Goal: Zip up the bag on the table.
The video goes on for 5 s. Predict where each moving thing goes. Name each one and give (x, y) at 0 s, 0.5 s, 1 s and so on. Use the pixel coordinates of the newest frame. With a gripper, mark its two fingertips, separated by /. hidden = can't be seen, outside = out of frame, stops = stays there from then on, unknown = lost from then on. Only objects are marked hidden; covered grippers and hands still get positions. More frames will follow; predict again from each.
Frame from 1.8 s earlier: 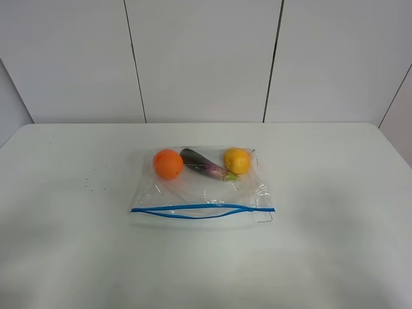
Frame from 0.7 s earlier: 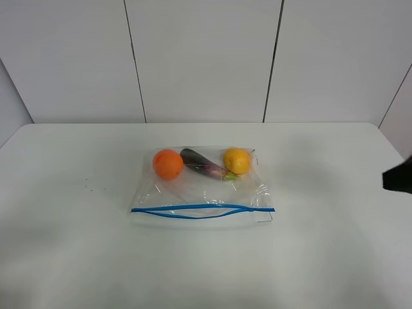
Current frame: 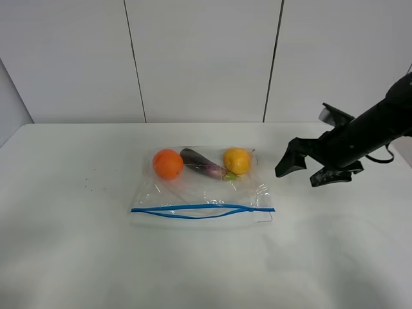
clear zip bag with produce: (202, 182) (202, 182) (202, 182) (201, 181) (200, 178) (198, 173) (196, 164) stops
right gripper: (276, 174)/(312, 183) (260, 184)/(285, 196) (249, 189)/(265, 202) (248, 193)/(254, 201) (250, 193)/(252, 197) (247, 181)/(249, 185) (243, 164)/(245, 169) stops

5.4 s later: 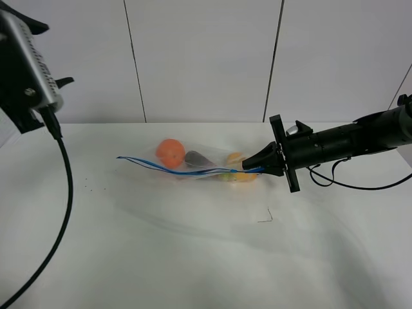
clear zip bag with produce: (196, 162) (196, 162) (196, 162) (196, 162) (196, 162) (196, 162) (196, 162) (196, 162) (198, 160) (200, 158) (202, 155)
left gripper: (49, 28)/(73, 80) (177, 88)/(182, 137) (239, 130)/(236, 174) (245, 150)/(241, 185) (244, 160)/(242, 181) (243, 169)/(243, 172) (243, 169)/(243, 172) (242, 169)/(241, 172) (220, 157)/(220, 160) (188, 144)/(188, 148) (156, 135)/(156, 138)

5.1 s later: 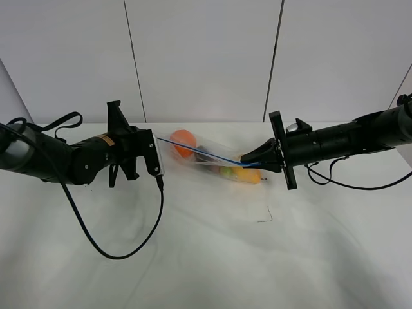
left gripper: (151, 133)/(151, 136) (135, 127)/(139, 142) (125, 120)/(137, 150) (115, 131)/(135, 150) (99, 151)/(123, 157) (79, 165)/(105, 164) (51, 173)/(86, 170) (32, 174)/(71, 174) outside outside outside

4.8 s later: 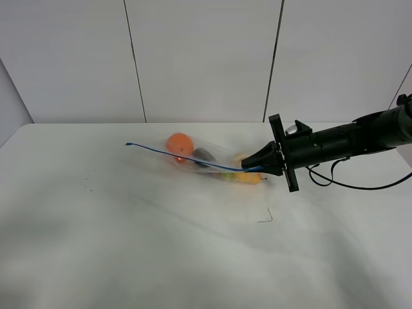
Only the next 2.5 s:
clear zip bag with produce: (201, 158) (199, 166) (196, 191) stops
right gripper: (241, 163)/(243, 170) (245, 167)/(252, 177) (263, 170)/(296, 190) (309, 156)/(352, 159) (340, 184)/(396, 188) (385, 227)/(411, 234)

